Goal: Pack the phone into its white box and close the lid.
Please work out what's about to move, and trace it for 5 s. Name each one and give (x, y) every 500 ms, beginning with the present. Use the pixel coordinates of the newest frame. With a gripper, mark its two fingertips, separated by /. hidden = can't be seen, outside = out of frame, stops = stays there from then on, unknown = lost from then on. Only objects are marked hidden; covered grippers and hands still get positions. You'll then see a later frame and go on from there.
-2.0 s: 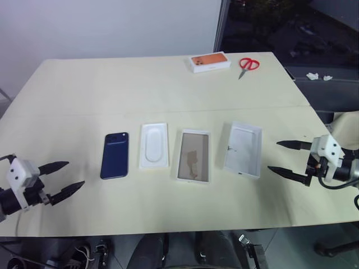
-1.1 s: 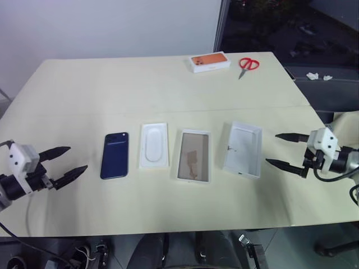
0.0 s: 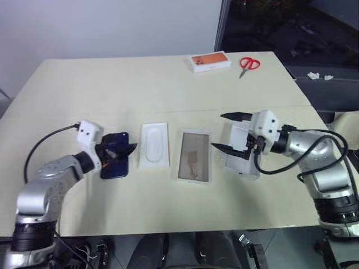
white insert tray: (154, 145) (154, 145) (155, 145) (156, 145) (156, 149) (176, 145) (187, 149) (190, 153) (192, 156) (193, 155) (196, 154)
left gripper: (132, 147)/(137, 144) (150, 147)/(155, 143) (154, 147)/(160, 142) (147, 149)/(151, 144) (148, 150)/(149, 147) (166, 144)/(168, 142) (172, 142)/(175, 139) (168, 137)/(172, 133) (142, 127)/(154, 131) (131, 127)/(141, 138) (129, 119)/(141, 130)
right gripper: (220, 115)/(211, 143) (217, 115)/(208, 143) (217, 115)/(208, 142) (218, 115)/(209, 142) (219, 119)/(210, 147) (223, 136)/(218, 163) (221, 135)/(215, 162) (217, 128)/(210, 155) (199, 128)/(193, 145) (192, 154)/(192, 156) (195, 151)/(195, 153)

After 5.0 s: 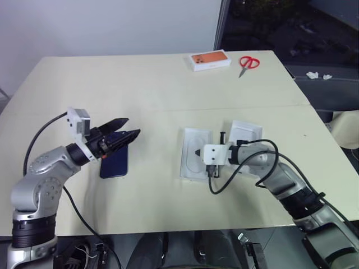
dark blue phone: (115, 155) (114, 155) (111, 156) (111, 156) (111, 156) (119, 155) (130, 153) (127, 152) stops
left gripper: (129, 119)/(141, 130) (124, 126)/(135, 136) (110, 134)/(120, 142) (105, 142)/(113, 145) (101, 150)/(107, 148) (109, 153)/(117, 149) (119, 153)/(125, 149) (123, 155)/(128, 150) (126, 156)/(132, 152) (128, 159)/(132, 156) (127, 160)/(131, 157)
right gripper: (195, 151)/(195, 153) (193, 135)/(193, 137) (186, 124)/(186, 125) (163, 136)/(163, 138) (141, 149)/(141, 151) (139, 149)/(139, 152) (143, 147)/(143, 150) (141, 150)/(141, 153) (138, 153)/(138, 156) stops

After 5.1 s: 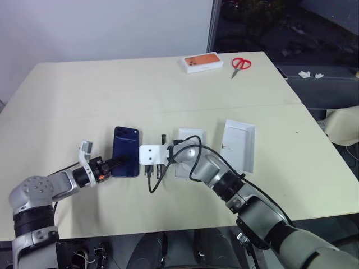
dark blue phone: (126, 152) (128, 150) (131, 146) (133, 140) (133, 140) (133, 139) (140, 137) (156, 142) (166, 150) stops
white insert tray: (192, 154) (192, 154) (192, 154) (193, 154) (189, 152) (177, 150) (164, 149) stops
white box base with brown interior: (192, 155) (192, 155) (192, 155) (193, 155) (189, 153) (177, 151) (164, 150) stops
left gripper: (127, 160)/(131, 157) (129, 158)/(133, 155) (133, 155)/(135, 152) (135, 149)/(137, 146) (135, 149)/(137, 146) (135, 148)/(138, 145) (142, 146)/(145, 143) (156, 146)/(159, 143) (158, 147)/(162, 144) (146, 146)/(152, 143) (142, 140)/(146, 141)
right gripper: (140, 154)/(140, 156) (162, 150)/(161, 161) (185, 147)/(183, 167) (184, 163)/(183, 182) (183, 166)/(183, 179) (173, 167)/(172, 176) (168, 151)/(165, 168) (185, 132)/(179, 156) (191, 133)/(184, 156) (189, 133)/(184, 151) (183, 139)/(181, 145)

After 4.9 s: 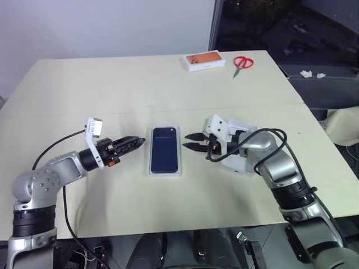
dark blue phone: (165, 150) (165, 150) (164, 150) (175, 154) (186, 158) (194, 161) stops
white insert tray: (165, 150) (165, 150) (164, 150) (175, 153) (186, 158) (194, 161) stops
white box base with brown interior: (165, 151) (165, 151) (164, 151) (176, 154) (186, 158) (194, 161) stops
white box lid with phone picture: (240, 148) (241, 148) (239, 147) (244, 149) (248, 150) (251, 149) stops
left gripper: (140, 138)/(145, 140) (149, 147)/(151, 146) (146, 151)/(148, 150) (158, 157)/(160, 156) (169, 162)/(171, 161) (177, 165)/(178, 164) (176, 164)/(179, 163) (160, 153)/(166, 156) (136, 134)/(149, 145) (141, 134)/(154, 144) (142, 134)/(155, 143)
right gripper: (184, 137)/(182, 145) (181, 146)/(180, 147) (179, 147)/(179, 149) (191, 151)/(190, 153) (202, 156)/(201, 158) (209, 159)/(209, 161) (212, 156)/(212, 159) (220, 140)/(215, 150) (237, 122)/(223, 141) (231, 150)/(219, 152) (234, 154)/(222, 156)

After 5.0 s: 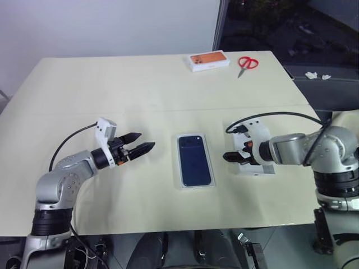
white box lid with phone picture: (253, 149) (250, 145) (232, 128) (199, 100) (176, 132) (167, 150) (172, 157) (176, 156) (179, 161) (183, 165) (186, 166)
left gripper: (142, 134)/(155, 143) (143, 134)/(156, 143) (143, 133)/(156, 142) (142, 131)/(156, 138) (135, 124)/(148, 132) (136, 129)/(149, 138) (158, 149)/(160, 149) (168, 151)/(170, 150) (160, 160)/(162, 159) (152, 169)/(155, 168) (160, 176)/(162, 175)
right gripper: (234, 154)/(222, 156) (230, 152)/(226, 152) (220, 138)/(217, 138) (195, 115)/(191, 114) (177, 141)/(174, 139) (167, 154)/(163, 152) (171, 161)/(168, 159) (183, 159)/(181, 154) (193, 152)/(189, 153) (203, 144)/(198, 152) (205, 150)/(203, 152)

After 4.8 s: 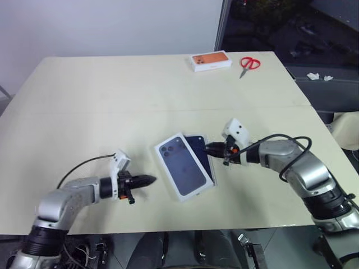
white box lid with phone picture: (184, 166) (188, 164) (195, 160) (195, 161) (196, 161) (194, 160) stops
left gripper: (155, 179)/(156, 178) (169, 171)/(171, 171) (174, 163)/(176, 163) (175, 159)/(177, 158) (176, 155)/(177, 154) (174, 151)/(176, 150) (171, 146)/(173, 146) (167, 141)/(169, 140) (165, 125)/(168, 125) (152, 130)/(157, 134) (138, 136)/(146, 143)
right gripper: (205, 146)/(203, 149) (205, 156)/(204, 157) (211, 153)/(210, 155) (211, 148)/(210, 150) (211, 146)/(210, 147) (208, 144)/(208, 146) (206, 142)/(206, 144) (204, 140)/(204, 142) (201, 127)/(201, 129) (208, 129)/(205, 136) (214, 130)/(209, 142)

